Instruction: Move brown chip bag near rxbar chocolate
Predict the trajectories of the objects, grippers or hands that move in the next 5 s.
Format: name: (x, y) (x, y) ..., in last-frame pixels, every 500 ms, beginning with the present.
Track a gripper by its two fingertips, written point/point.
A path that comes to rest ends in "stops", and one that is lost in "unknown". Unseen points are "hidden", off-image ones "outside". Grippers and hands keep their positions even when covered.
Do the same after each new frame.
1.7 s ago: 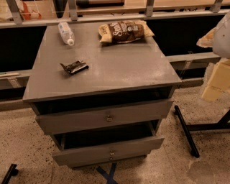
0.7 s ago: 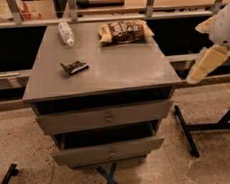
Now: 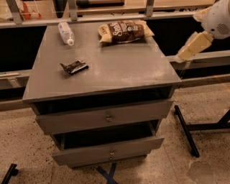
robot gripper with yellow fingers: (177, 60)/(193, 16) (159, 52)/(179, 13) (150, 47)/(174, 11) (148, 45)/(173, 10) (147, 45)/(172, 10) (143, 46)/(166, 14) (138, 46)/(160, 15) (132, 43)/(154, 15) (127, 40)/(148, 16) (124, 39)/(141, 18) (125, 35)/(135, 21)

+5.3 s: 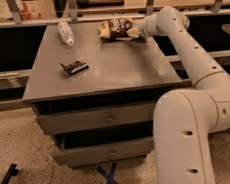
brown chip bag: (123, 29) (123, 28) (123, 28) (123, 30) (121, 33) (118, 36) (114, 40) (110, 44) (108, 47) (108, 50) (107, 53)
robot gripper with yellow fingers: (127, 33)/(132, 23) (129, 30)/(133, 21) (130, 27)/(133, 20) (130, 24)/(132, 19) (128, 25)/(130, 20) (125, 27)/(127, 23) (121, 31)/(124, 27) (118, 36)/(121, 31) (115, 38)/(122, 30) (111, 41)/(125, 28) (107, 43)/(129, 26)

